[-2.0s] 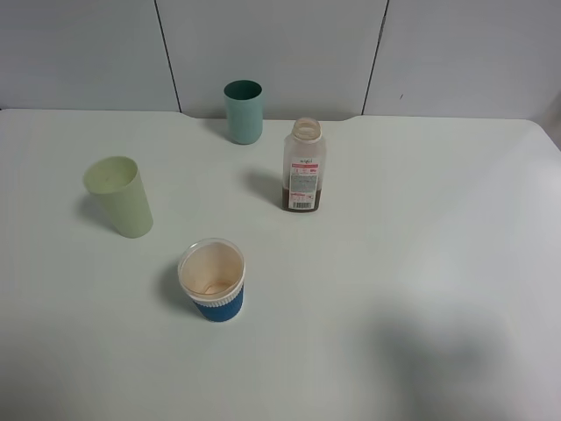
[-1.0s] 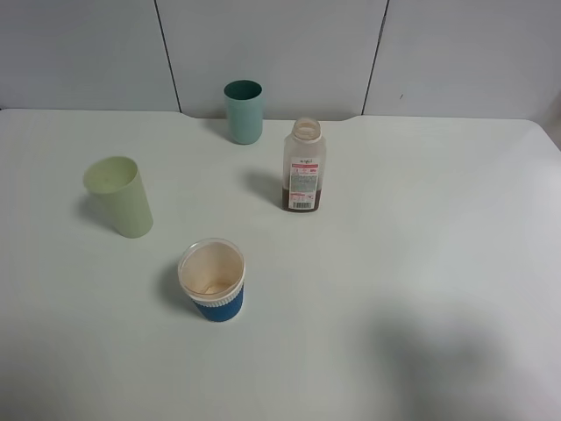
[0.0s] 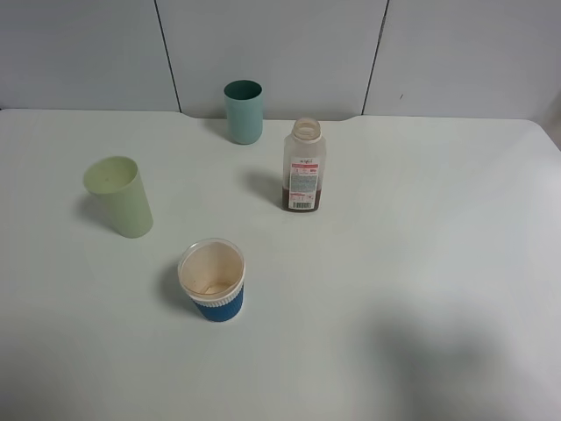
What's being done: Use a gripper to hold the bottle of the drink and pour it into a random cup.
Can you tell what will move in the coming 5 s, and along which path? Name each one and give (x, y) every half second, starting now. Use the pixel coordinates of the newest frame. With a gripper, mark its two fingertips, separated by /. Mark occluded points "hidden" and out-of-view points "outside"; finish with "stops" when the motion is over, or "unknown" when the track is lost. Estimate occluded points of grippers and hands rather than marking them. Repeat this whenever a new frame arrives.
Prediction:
black robot gripper: outside outside outside outside (504, 170)/(507, 161) (474, 171)/(477, 163) (423, 172)/(427, 165) (386, 179)/(390, 173) (351, 176)/(365, 155) (325, 173)/(347, 137) (317, 180)/(338, 140)

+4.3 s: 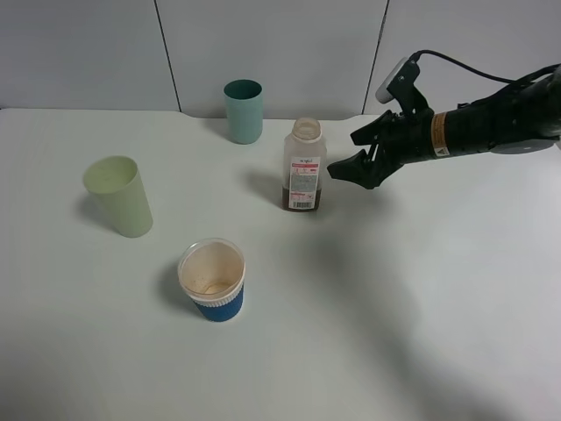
clear plastic drink bottle: (304, 168) (304, 167) (303, 167) (303, 167) (303, 165) (301, 163) (298, 160) (296, 158) (284, 128) (249, 130) (242, 131)
black robot gripper: (328, 170)/(351, 136) (320, 177)/(341, 139) (312, 184)/(332, 142) (299, 187)/(320, 139) (288, 202)/(307, 157) (285, 201)/(301, 163) (283, 194)/(296, 164) (281, 187)/(291, 164) (272, 160)/(281, 138) (243, 163)/(252, 136) (238, 160)/(246, 131)

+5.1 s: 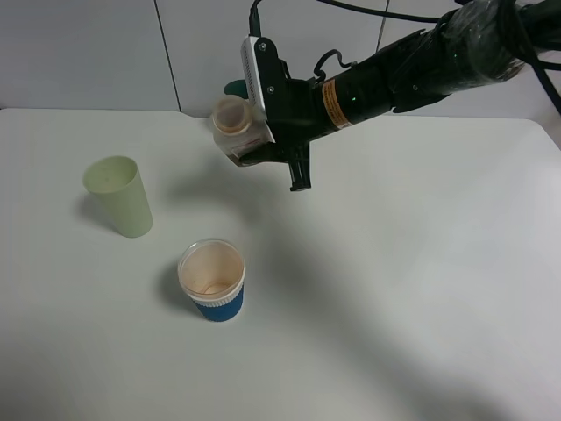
clear plastic drink bottle: (242, 131) (216, 148) (196, 163) (199, 166) (202, 169) (205, 173) (205, 174) (196, 180) (195, 182) stops
black robot gripper: (238, 160)/(245, 130) (213, 175)/(220, 142) (197, 185)/(201, 147) (203, 183)/(200, 145) (209, 180)/(198, 143) (215, 178)/(197, 140) (216, 177)/(196, 140) (208, 182)/(188, 145) (205, 181)/(184, 146) (202, 180)/(181, 145) (197, 178)/(176, 144)

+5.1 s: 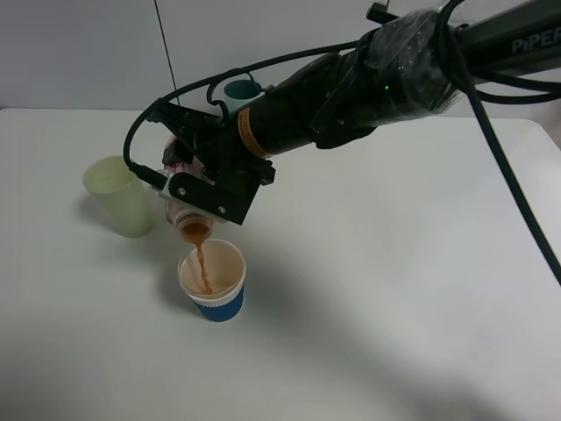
black robot gripper: (195, 178)/(175, 144) (193, 180)/(173, 146) (190, 183)/(170, 148) (192, 181)/(173, 146) (194, 179)/(176, 144) (193, 178)/(176, 143) (191, 178)/(175, 142) (189, 176)/(176, 139) (187, 176)/(175, 139) (183, 176)/(171, 139) (179, 177)/(168, 139)

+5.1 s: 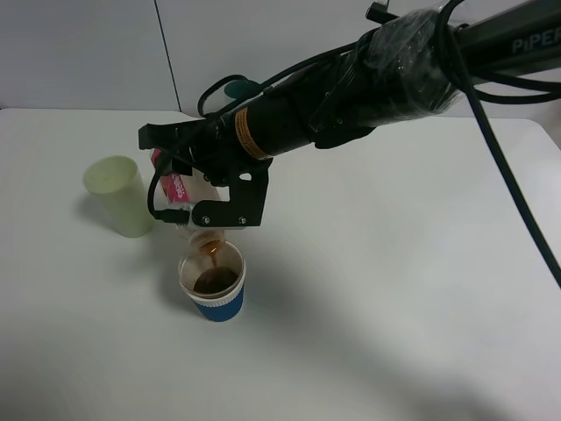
clear plastic drink bottle: (188, 188) (188, 183) (189, 183) (185, 187) (180, 189) (178, 187) (177, 185) (168, 186) (162, 148) (184, 103) (220, 95)
black robot gripper: (178, 177)/(167, 139) (175, 175)/(167, 137) (175, 175)/(167, 137) (171, 179)/(163, 140) (167, 181)/(157, 140) (166, 180)/(152, 138) (165, 178)/(151, 136) (172, 181)/(154, 141) (175, 166)/(173, 133) (181, 139)/(201, 115) (201, 130)/(227, 113)

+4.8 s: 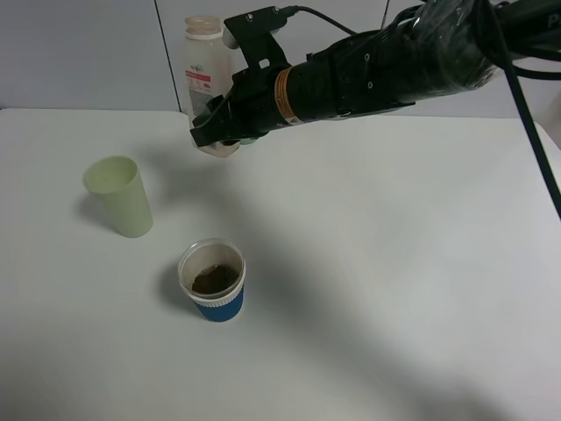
clear plastic drink bottle: (211, 88) (237, 110) (241, 118) (264, 140) (287, 143) (310, 142) (338, 134) (366, 123) (380, 123) (377, 142) (375, 153)
black robot gripper: (193, 124)/(219, 107) (220, 144)/(244, 127) (229, 153)/(253, 135) (254, 174)/(277, 154) (277, 176)/(300, 157) (298, 172)/(322, 155) (321, 161)/(347, 151) (343, 147)/(373, 146) (357, 146)/(387, 146) (354, 161)/(383, 163) (353, 171)/(382, 173)

